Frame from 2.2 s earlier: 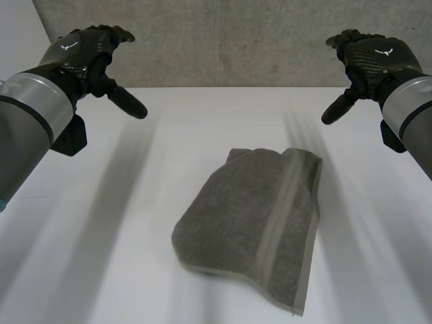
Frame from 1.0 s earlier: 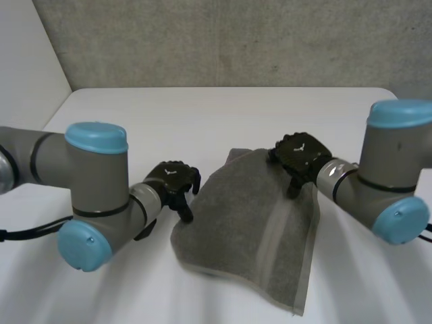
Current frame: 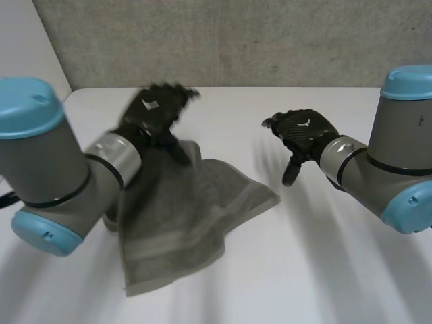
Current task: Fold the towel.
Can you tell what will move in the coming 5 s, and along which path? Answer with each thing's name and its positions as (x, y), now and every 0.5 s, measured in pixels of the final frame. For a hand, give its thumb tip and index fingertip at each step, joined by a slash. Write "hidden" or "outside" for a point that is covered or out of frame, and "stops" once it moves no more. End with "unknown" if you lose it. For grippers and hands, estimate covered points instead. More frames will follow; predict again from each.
grey towel: (183, 209) (179, 214) (178, 214) (189, 200) (202, 183) (215, 165) (212, 188) (207, 208) (204, 180) (199, 151) (197, 178)
left robot hand: (187, 163)/(198, 94) (125, 167)/(140, 101) (111, 198)/(118, 148) (127, 188)/(132, 149) (146, 165)/(150, 134) (165, 141)/(169, 119) (170, 162)/(174, 142) (169, 181)/(174, 161) (159, 147)/(163, 127) (142, 118)/(148, 83) (136, 166)/(145, 100)
right robot hand: (286, 183)/(263, 124) (227, 209)/(198, 139) (187, 237)/(133, 189) (206, 205)/(161, 172) (238, 159)/(211, 136) (270, 113)/(261, 100) (276, 158)/(265, 117) (265, 202)/(257, 140) (256, 153)/(252, 113) (264, 110)/(245, 83) (267, 187)/(236, 128)

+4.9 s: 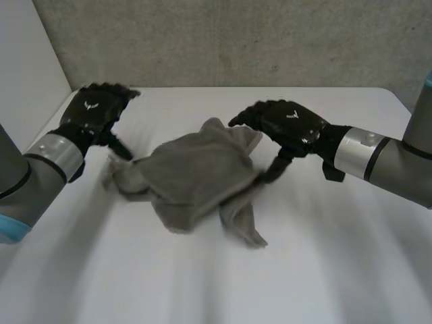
grey towel: (196, 178) (201, 182) (201, 182) (201, 182) (200, 179) (197, 133) (193, 59) (217, 167) (231, 178) (227, 176) (227, 176)
left robot hand: (130, 158)/(139, 93) (157, 196)/(167, 128) (195, 232)/(200, 164) (212, 232)/(215, 169) (204, 213)/(206, 178) outside outside (191, 137)/(203, 111) (185, 192)/(196, 164) (184, 160)/(179, 135) (195, 164)/(183, 132)
right robot hand: (265, 180)/(229, 124) (273, 214)/(263, 143) (264, 226)/(261, 161) (264, 227)/(262, 173) (260, 216)/(261, 190) outside outside (248, 142)/(237, 122) (266, 165)/(261, 150) (266, 142)/(263, 128) (271, 136)/(271, 123)

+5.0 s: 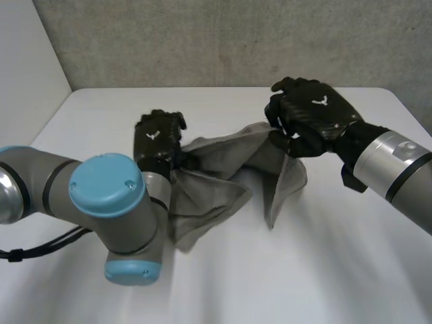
grey towel: (227, 176) (221, 177) (215, 177) (210, 178) stops
left robot hand: (195, 164)/(183, 132) (173, 172)/(163, 142) (152, 179)/(144, 153) (132, 187)/(126, 162) (119, 191)/(117, 164) (119, 191)/(119, 161) (128, 189)/(127, 155) (137, 186)/(136, 148) (142, 186)/(140, 146) stops
right robot hand: (271, 136)/(271, 123) (266, 175)/(260, 150) (261, 213)/(249, 177) (258, 243)/(241, 200) (262, 238)/(248, 210) (265, 232)/(252, 206) (268, 225)/(255, 192) (271, 218)/(257, 178) (276, 226)/(260, 189) (278, 236)/(263, 209) (276, 234)/(263, 211)

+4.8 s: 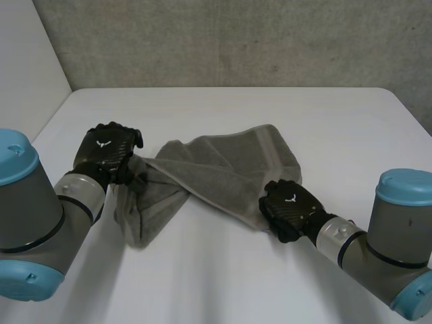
grey towel: (211, 178) (211, 180) (211, 180) (211, 180) (211, 180) (211, 179) (211, 179) (209, 176) (216, 175) (220, 174) (220, 174)
left robot hand: (142, 187)/(140, 147) (142, 188)/(140, 148) (143, 188)/(141, 149) (143, 189)/(141, 150) (143, 190)/(141, 151) (143, 190)/(141, 152) (143, 190)/(142, 152) (142, 190)/(141, 151) (146, 182)/(144, 142) (160, 179)/(160, 141) (180, 181)/(184, 149)
right robot hand: (277, 234)/(264, 213) (276, 234)/(261, 208) (276, 242)/(261, 216) (278, 243)/(259, 214) (279, 244)/(259, 213) (278, 241)/(261, 216) (278, 239)/(263, 218) (283, 216)/(272, 196) (332, 166)/(328, 152) (344, 160)/(340, 136) (324, 187)/(316, 141)

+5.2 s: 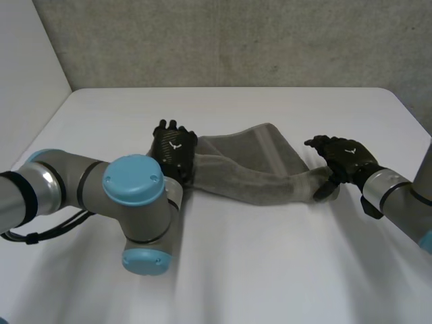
grey towel: (220, 174) (220, 174) (219, 172) (219, 173) (216, 174) (211, 175) (207, 177) (212, 187) (219, 23) (224, 94) (234, 158)
left robot hand: (188, 182)/(194, 152) (144, 189)/(146, 165) (140, 167)/(145, 138) (171, 181)/(175, 157) (162, 184)/(166, 164) (128, 181)/(131, 161) (109, 181)/(113, 162) (110, 185)/(118, 168) outside (130, 176)/(138, 160) (124, 176)/(131, 161)
right robot hand: (316, 197)/(306, 143) (313, 191)/(310, 170) (325, 178)/(320, 163) (324, 182)/(318, 167) (325, 182)/(320, 167) (329, 180)/(323, 164) (328, 185)/(321, 169) (332, 208)/(317, 188) outside (348, 180)/(339, 164) (362, 169)/(353, 152)

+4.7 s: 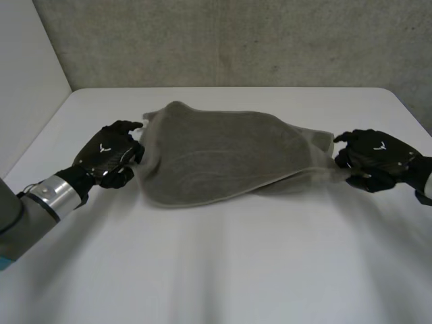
grey towel: (229, 155) (237, 161) (244, 166) (246, 171) (246, 175) (253, 168) (257, 163) (257, 166) stops
left robot hand: (130, 176)/(138, 160) (120, 176)/(126, 161) (109, 177)/(114, 162) (106, 170)/(112, 155) (115, 157)/(123, 142) (140, 147)/(145, 130) (146, 148)/(151, 130) (143, 143)/(153, 106) (136, 170)/(151, 114) (132, 198)/(145, 155) (122, 194)/(132, 165)
right robot hand: (348, 180)/(339, 164) (372, 162)/(363, 145) (396, 144)/(387, 125) (397, 146)/(385, 127) (381, 155)/(365, 137) (367, 146)/(354, 126) (369, 144)/(358, 123) (375, 137)/(363, 98) (380, 166)/(363, 110) (373, 192)/(358, 160) (380, 191)/(370, 172)

